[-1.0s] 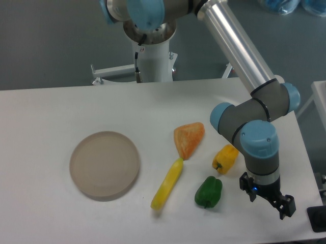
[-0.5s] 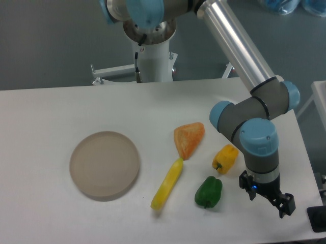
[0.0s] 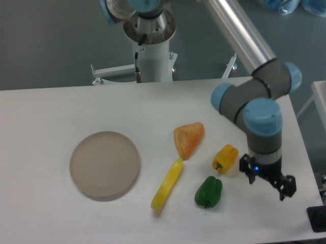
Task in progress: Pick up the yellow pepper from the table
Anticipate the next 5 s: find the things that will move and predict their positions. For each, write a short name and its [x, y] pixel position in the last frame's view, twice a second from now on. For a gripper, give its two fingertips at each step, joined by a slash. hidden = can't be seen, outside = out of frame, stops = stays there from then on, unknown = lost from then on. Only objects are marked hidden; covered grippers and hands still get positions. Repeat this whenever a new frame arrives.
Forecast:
yellow pepper: [226, 159] [226, 159] [226, 159] [226, 159] [226, 159] [226, 159] [226, 159] [224, 158] [227, 159] [242, 157] [254, 155]
gripper: [283, 199]/[254, 183] [279, 164]/[251, 150] [271, 152]/[244, 139] [261, 152]/[235, 142] [249, 152]/[223, 141] [241, 154]/[217, 142] [241, 155]/[216, 144] [235, 158]/[219, 150] [233, 157]/[224, 153] [251, 155]/[240, 151] [266, 152]/[254, 147]

